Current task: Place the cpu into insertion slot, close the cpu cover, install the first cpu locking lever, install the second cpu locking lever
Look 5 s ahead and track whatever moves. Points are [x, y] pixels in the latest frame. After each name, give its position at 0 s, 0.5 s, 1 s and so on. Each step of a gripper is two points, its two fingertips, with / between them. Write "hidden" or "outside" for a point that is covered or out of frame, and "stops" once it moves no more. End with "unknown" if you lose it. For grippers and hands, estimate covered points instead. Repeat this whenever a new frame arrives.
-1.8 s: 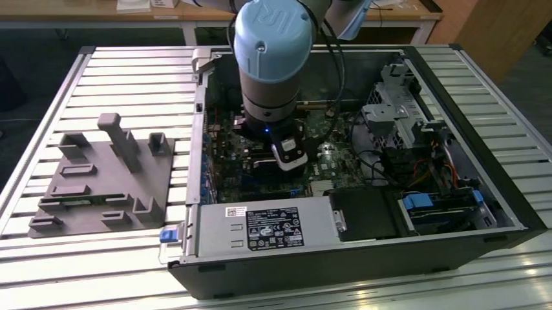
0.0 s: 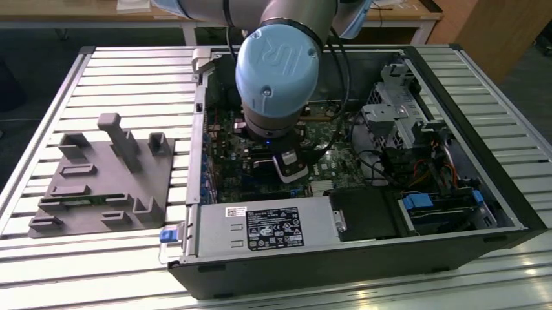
gripper: [269, 145]/[269, 145] [269, 145]/[269, 145] [268, 143]/[268, 143] [268, 141]/[267, 141] [268, 141]/[267, 141] [268, 138]/[267, 138] [268, 134]/[268, 134] [268, 134]/[268, 134] stops

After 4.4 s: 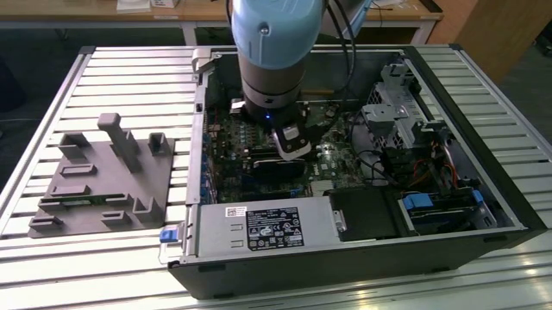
gripper: [269, 133]/[269, 133] [271, 134]/[271, 134] [277, 136]/[277, 136] [282, 137]/[282, 137] [283, 138]/[283, 138] [282, 139]/[282, 139] [281, 140]/[281, 140] [277, 142]/[276, 142] [273, 145]/[273, 145] [270, 146]/[269, 146] [269, 147]/[269, 147]

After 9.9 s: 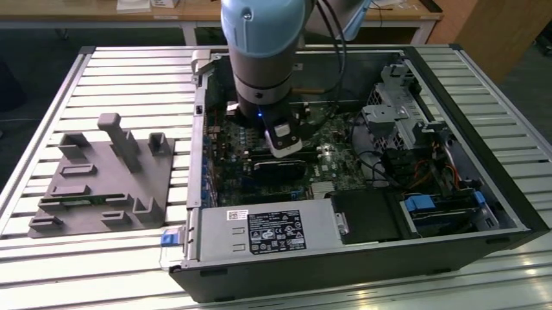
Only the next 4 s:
gripper: [265, 138]/[265, 138] [269, 140]/[269, 140] [274, 139]/[274, 139] [278, 137]/[277, 137] [281, 136]/[281, 136] [284, 136]/[284, 136] [286, 133]/[286, 133] stops

